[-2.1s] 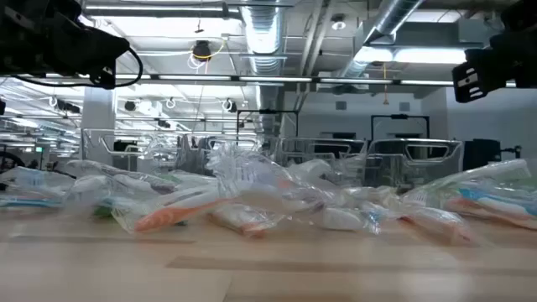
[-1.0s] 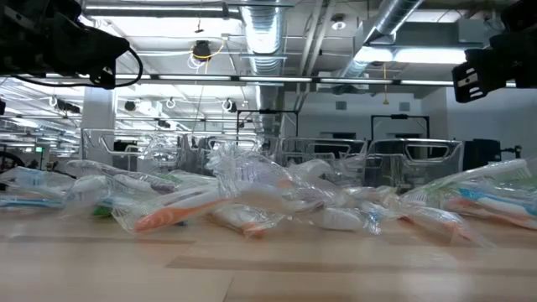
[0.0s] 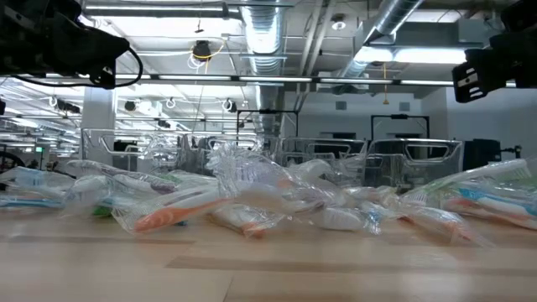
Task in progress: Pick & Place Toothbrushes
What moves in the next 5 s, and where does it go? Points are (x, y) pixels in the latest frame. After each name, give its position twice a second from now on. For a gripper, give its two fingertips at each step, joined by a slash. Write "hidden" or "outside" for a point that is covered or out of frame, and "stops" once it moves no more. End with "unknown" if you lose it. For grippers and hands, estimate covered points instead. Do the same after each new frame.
robot's left gripper: (128, 48)/(126, 47) (128, 46)/(127, 45) (128, 44)/(127, 43) (128, 44)/(127, 43) (128, 44)/(127, 43) (128, 44)/(127, 43) (128, 44)/(127, 43) (128, 42)/(127, 41) (128, 37)/(127, 36) (128, 37)/(127, 36) (130, 44)/(129, 44)
robot's right gripper: (492, 44)/(469, 56) (492, 44)/(469, 56) (492, 44)/(469, 56) (492, 44)/(469, 56) (492, 44)/(469, 56) (492, 44)/(469, 56) (492, 44)/(469, 56) (503, 37)/(479, 55) (502, 36)/(478, 53) (499, 2)/(474, 18) (499, 5)/(473, 20)

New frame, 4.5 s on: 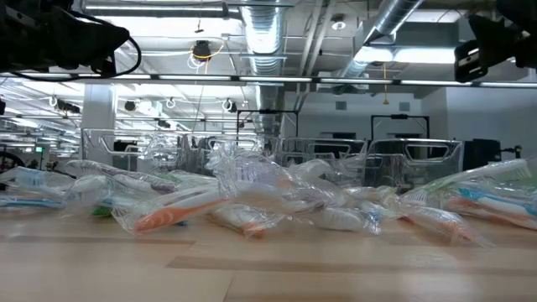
wrapped lilac and white toothbrush: (267, 180) (267, 180) (267, 180) (267, 180) (267, 180) (267, 180) (267, 180) (267, 180) (269, 184) (280, 200) (291, 217)
robot's left gripper: (128, 37)/(127, 36) (130, 44)/(129, 44) (135, 52)/(134, 51) (137, 60)/(136, 60) (146, 68)/(136, 61) (149, 73)/(137, 65) (150, 66)/(139, 59) (150, 66)/(139, 58) (150, 68)/(139, 60) (151, 76)/(140, 69) (153, 80)/(142, 74)
robot's right gripper: (499, 2)/(474, 18) (499, 5)/(473, 20) outside/(468, 10) outside/(440, 3) outside (408, 11)/(376, 29) (375, 99)/(348, 101) (382, 171)/(354, 164) (385, 191)/(352, 183) (382, 191)/(347, 185) (379, 207)/(343, 205)

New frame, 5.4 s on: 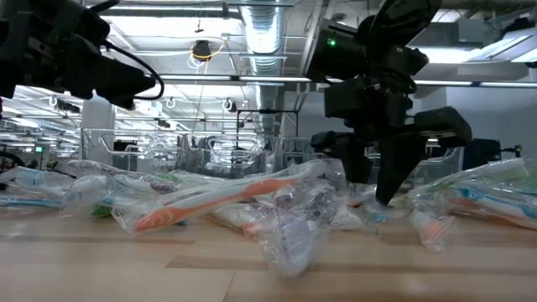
wrapped orange toothbrush with green bristles: (378, 200) (387, 197) (387, 198) (382, 190) (376, 156) (396, 107) (424, 53) (419, 28) (410, 54) (406, 98) (401, 135)
robot's right gripper: (377, 208)/(356, 207) (379, 197)/(364, 196) (373, 197)/(369, 197) (360, 186)/(360, 186) (359, 151)/(359, 151) (380, 104)/(380, 104) (407, 46)/(407, 46) (390, 17)/(390, 17) (386, 47)/(386, 47) (376, 91)/(376, 91) (379, 133)/(379, 133)

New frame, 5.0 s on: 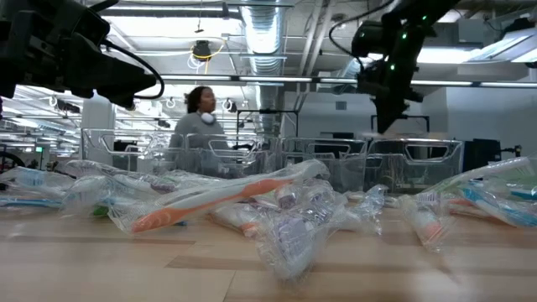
wrapped orange toothbrush with green bristles: (401, 137) (401, 167) (401, 177) stops
wrapped blue toothbrush: (347, 214) (347, 214) (347, 214) (347, 214) (347, 214) (347, 214) (347, 214) (347, 214) (347, 214) (347, 213) (348, 203)
robot's right gripper: (379, 135)/(379, 135) (380, 157)/(384, 156) (389, 130)/(394, 130) (394, 92)/(389, 99) (397, 143)/(379, 144) (383, 180)/(366, 178) (372, 172)/(354, 169) (374, 194)/(355, 190) (385, 200)/(365, 196) (383, 212)/(365, 208) (372, 209)/(371, 209)

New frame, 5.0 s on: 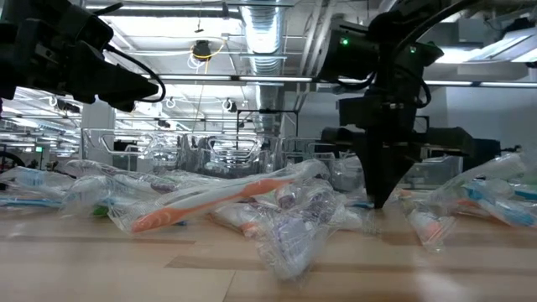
wrapped blue toothbrush: (349, 207) (338, 145) (327, 82) (313, 107) (309, 143) (312, 170) (314, 179) stops
wrapped orange and white toothbrush: (221, 196) (207, 199) (193, 202) stops
wrapped lilac and white toothbrush: (297, 228) (303, 233) (310, 238) stops
robot's left gripper: (157, 90)/(147, 85) (157, 90)/(147, 85) (157, 91)/(147, 85) (157, 91)/(147, 85) (157, 91)/(147, 84) (157, 91)/(147, 85) (156, 91)/(146, 84) (154, 92)/(143, 84) (143, 84)/(128, 76) (149, 96)/(119, 76) (138, 86)/(103, 64)
robot's right gripper: (373, 210)/(372, 210) (370, 156)/(370, 156) (345, 85)/(345, 85) (315, 102)/(315, 102) (319, 142)/(319, 142) (317, 140)/(321, 140) (322, 85)/(324, 87) (374, 40)/(375, 39) (417, 75)/(418, 77) (367, 88)/(365, 87) (348, 118)/(345, 117)

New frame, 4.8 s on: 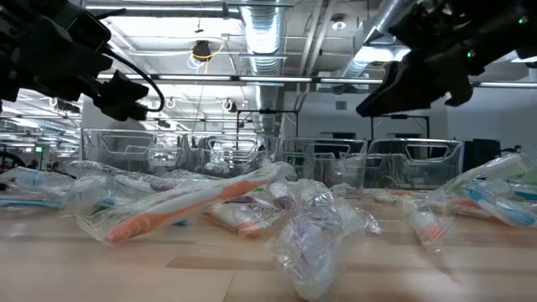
wrapped dark purple toothbrush: (130, 180) (130, 180) (132, 180) (134, 181) (151, 175) (167, 144) (188, 99) (174, 89) (159, 78) (161, 101) (159, 126)
robot's left gripper: (145, 91)/(110, 66) (126, 130)/(92, 120) (121, 176)/(89, 174) (117, 176)/(95, 175) (111, 175)/(106, 175) (127, 146)/(122, 145) (167, 73)/(164, 70) (156, 61)/(157, 61) (143, 80)/(144, 80) (147, 102)/(147, 102) (144, 127)/(145, 127)
robot's right gripper: (359, 114)/(356, 112) (337, 113)/(334, 112) (337, 113)/(334, 112) (337, 113)/(334, 112) (337, 113)/(334, 112) (338, 113)/(334, 112) (331, 98)/(328, 98) stops

